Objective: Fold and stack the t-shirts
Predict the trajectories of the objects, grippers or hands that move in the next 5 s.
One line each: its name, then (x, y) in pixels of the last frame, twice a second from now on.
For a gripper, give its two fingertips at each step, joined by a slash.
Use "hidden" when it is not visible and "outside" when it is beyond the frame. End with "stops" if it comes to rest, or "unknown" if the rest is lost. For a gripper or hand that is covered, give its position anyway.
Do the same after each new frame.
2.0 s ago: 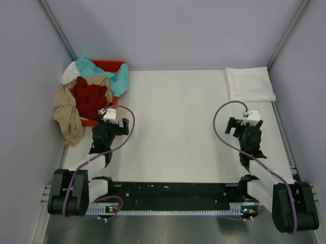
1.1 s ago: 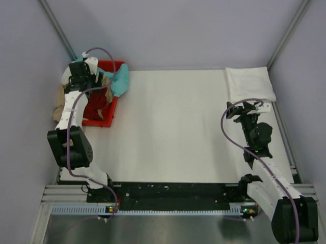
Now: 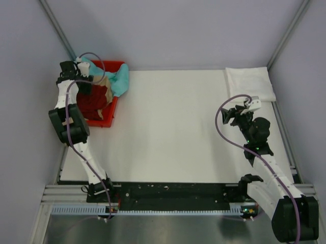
dark red t-shirt: (92, 100) (91, 96) (95, 86) (125, 103) (154, 120) (169, 129) (169, 129) (173, 130) (184, 134) stops
robot's left gripper: (81, 90)/(91, 92) (82, 87)/(82, 87) (72, 51)/(72, 51) (159, 91)/(159, 91) (163, 101)/(169, 110) (122, 102)/(131, 106) (127, 106)/(134, 111) (128, 103)/(135, 110) (143, 116)/(147, 125) (153, 101)/(159, 110) (154, 105)/(161, 111)
robot's right gripper: (222, 108)/(235, 105) (222, 107)/(236, 105) (224, 98)/(237, 95) (223, 99)/(236, 98) (222, 106)/(234, 105) (194, 124)/(203, 120) (190, 127)/(191, 127) (193, 100)/(193, 99) (209, 112)/(209, 112) (210, 118)/(210, 118) (210, 117)/(210, 117)

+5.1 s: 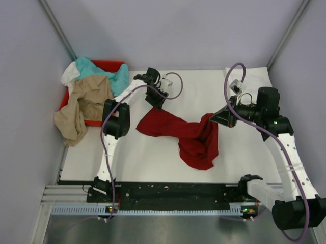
dark red t-shirt: (185, 135) (185, 110) (179, 81) (167, 79) (160, 95) (165, 118) (174, 130) (174, 129) (174, 121) (170, 116) (170, 117)
robot's left gripper: (155, 107)/(160, 110) (148, 96)/(148, 96) (94, 41)/(94, 41) (81, 44)/(81, 44) (51, 27)/(51, 27) (126, 50)/(126, 50) (142, 75)/(151, 85) (140, 136)/(143, 140) (137, 107)/(140, 111) (134, 90)/(141, 98) (126, 111)/(134, 120)
robot's right gripper: (210, 117)/(210, 117) (221, 95)/(221, 95) (241, 39)/(242, 39) (237, 55)/(237, 55) (232, 65)/(232, 64) (218, 82)/(218, 82) (221, 98)/(221, 98) (221, 101)/(221, 101) (214, 114)/(215, 114) (218, 106)/(224, 109) (214, 132)/(226, 134)

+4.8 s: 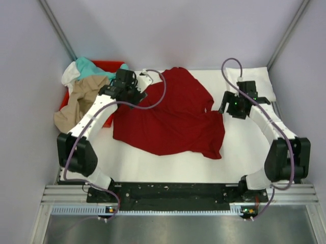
dark red t-shirt: (170, 117) (170, 117) (167, 111) (162, 102) (163, 103) (176, 115) (176, 116) (176, 118) (176, 118) (176, 118) (175, 115)
robot's left gripper: (127, 94)/(135, 103) (126, 122)/(134, 131) (138, 128)/(143, 138) (142, 134)/(146, 146) (144, 137)/(144, 137) (136, 134)/(136, 134) (134, 96)/(139, 101) (138, 103)/(142, 110) (137, 117)/(139, 123) (132, 119)/(132, 119) (106, 87)/(106, 87)
robot's right gripper: (219, 112)/(232, 116) (214, 151)/(222, 153) (197, 115)/(197, 115) (195, 85)/(195, 85) (206, 83)/(206, 83) (225, 96)/(225, 96) (208, 102)/(208, 102) (208, 104)/(208, 104) (209, 104)/(209, 104) (212, 103)/(212, 103) (240, 88)/(240, 88)

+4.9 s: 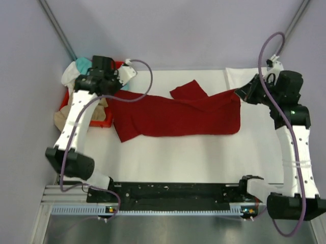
dark red t-shirt: (174, 113) (176, 123) (179, 131) (178, 127) (177, 128) stops
robot's left gripper: (112, 91)/(112, 91) (67, 88)/(67, 88) (76, 76)/(76, 76) (118, 76)/(118, 76) (124, 102)/(124, 102) (121, 90)/(121, 90) (122, 98)/(124, 106) (170, 103)/(170, 112) (195, 120)/(195, 127) (196, 124)/(196, 126) (194, 125)/(194, 125)
robot's right gripper: (236, 90)/(236, 90) (274, 94)/(274, 94) (274, 69)/(274, 69) (230, 68)/(230, 68) (224, 104)/(224, 104) (222, 105)/(222, 105) (220, 118)/(220, 118) (220, 114)/(220, 114) (220, 114)/(220, 114) (220, 117)/(220, 117) (220, 121)/(220, 121)

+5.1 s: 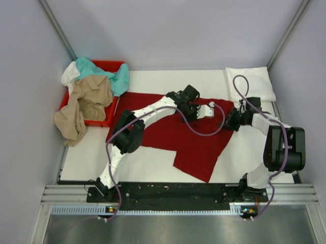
robot's left gripper: (192, 122)/(192, 122) (187, 126)/(187, 127) (180, 123)/(177, 132) (122, 127)/(123, 136) (109, 132)/(111, 141) (113, 137)/(113, 138) (110, 143)/(110, 143) (111, 135)/(111, 135) (114, 129)/(114, 129) (113, 131)/(113, 131) (114, 130)/(117, 131)
robot's right gripper: (218, 126)/(218, 126) (214, 133)/(216, 136) (214, 126)/(222, 128) (196, 146)/(200, 136) (206, 183)/(201, 173) (201, 178)/(201, 177) (215, 177)/(215, 177) (217, 140)/(217, 140) (217, 116)/(217, 116) (217, 112)/(217, 111) (215, 113)/(215, 113)

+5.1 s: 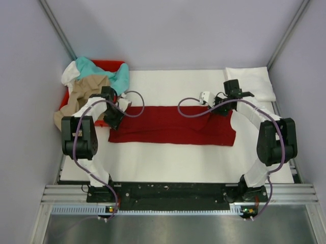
robot's left gripper: (114, 128)/(117, 130) (115, 124)/(119, 127) (125, 119)/(126, 119) (129, 135)/(129, 135) (127, 131)/(127, 131) (126, 118)/(127, 119) (124, 116)/(126, 118) (128, 115)/(130, 117) (128, 123)/(130, 125) (120, 114)/(122, 117) (120, 118)/(122, 119)
robot's right gripper: (215, 113)/(215, 113) (215, 106)/(219, 101) (201, 117)/(201, 117) (197, 135)/(197, 135) (192, 121)/(193, 121) (193, 109)/(193, 108) (219, 112)/(238, 114) (222, 139)/(232, 145) (231, 140)/(234, 142) (242, 139)/(244, 141) (225, 128)/(225, 128)

